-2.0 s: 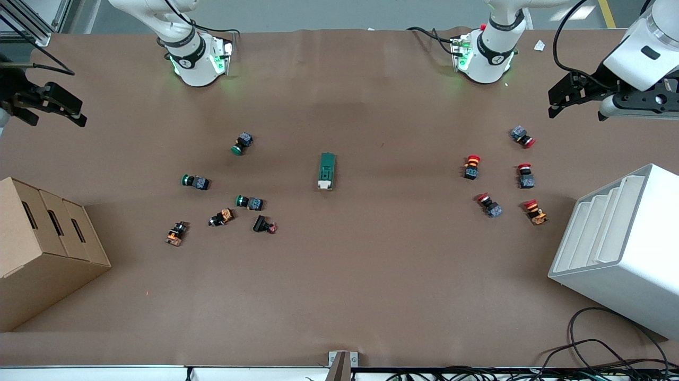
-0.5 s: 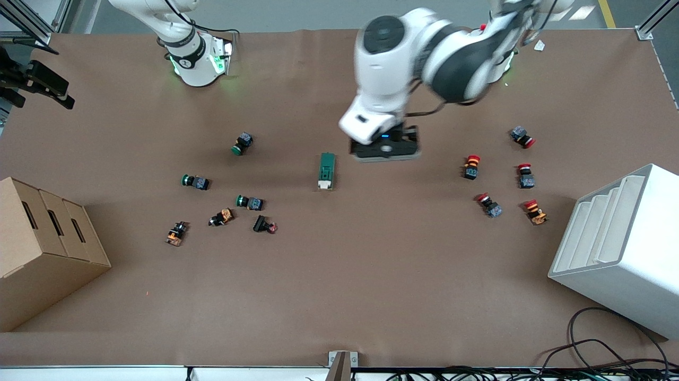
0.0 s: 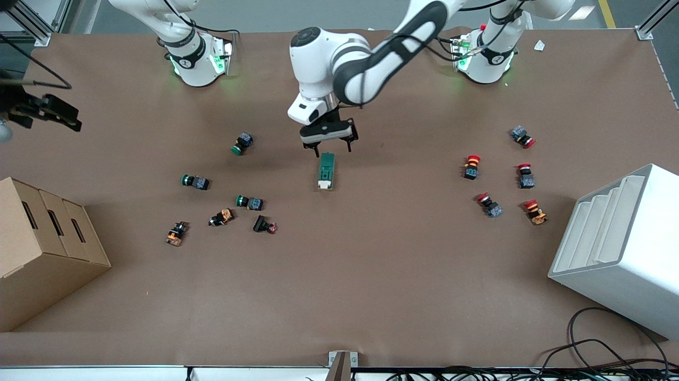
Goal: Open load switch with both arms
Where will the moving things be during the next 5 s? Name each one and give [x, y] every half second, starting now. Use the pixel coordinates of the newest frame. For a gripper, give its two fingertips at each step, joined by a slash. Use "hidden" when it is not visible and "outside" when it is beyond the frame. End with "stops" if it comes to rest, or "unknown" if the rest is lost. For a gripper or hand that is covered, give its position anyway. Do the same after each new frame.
robot's left gripper: [319, 155]/[349, 150] [316, 158]/[343, 155] [315, 161]/[340, 162] [316, 170]/[341, 172] stops
robot's right gripper: [33, 124]/[79, 127] [82, 138]/[121, 151] [151, 152]/[178, 175] [210, 169]/[230, 195] [254, 175]/[269, 202] [286, 176]/[296, 203] [306, 174]/[313, 201] [316, 169]/[324, 194] [318, 155]/[326, 181] [318, 142]/[326, 169] [319, 136]/[328, 162]

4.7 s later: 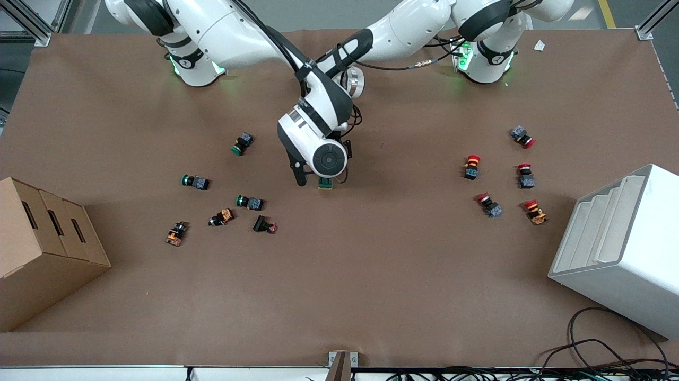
robot's left gripper: [316, 171]/[341, 172] [316, 171]/[341, 172] [315, 171]/[341, 172] [315, 171]/[341, 172] [311, 165]/[337, 165] [301, 149]/[329, 146] [316, 157]/[347, 150] [365, 181]/[402, 172] [473, 169]/[518, 167] [547, 140]/[595, 142] [553, 126]/[599, 128]
robot's right gripper: [318, 138]/[327, 164] [319, 135]/[328, 161] [319, 136]/[328, 161] [313, 142]/[323, 167] [261, 180]/[279, 205] [171, 219]/[200, 235] [96, 229]/[133, 233] [42, 215]/[85, 218] [45, 195]/[89, 198] [42, 167]/[87, 169] [37, 151]/[82, 155]

